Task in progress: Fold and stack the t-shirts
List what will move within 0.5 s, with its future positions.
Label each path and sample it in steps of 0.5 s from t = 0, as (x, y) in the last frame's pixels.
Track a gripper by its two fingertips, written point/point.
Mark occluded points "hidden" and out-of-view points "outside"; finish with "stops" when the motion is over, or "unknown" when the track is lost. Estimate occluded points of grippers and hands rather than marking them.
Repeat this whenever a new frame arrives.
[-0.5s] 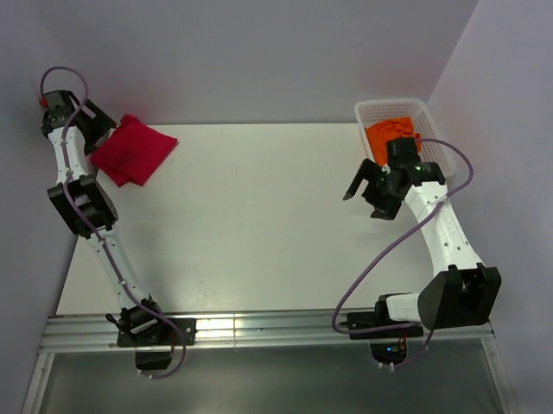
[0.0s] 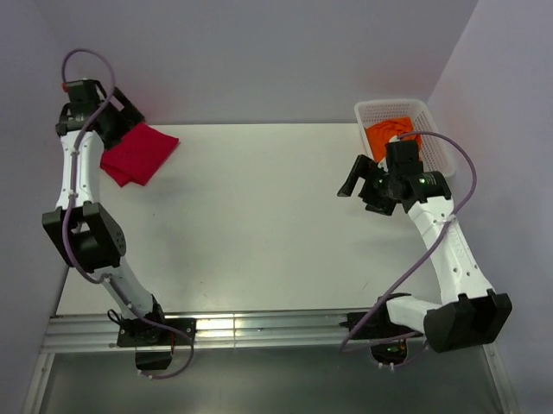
robot's left gripper: (121, 139)/(142, 120) (143, 174)/(169, 156)

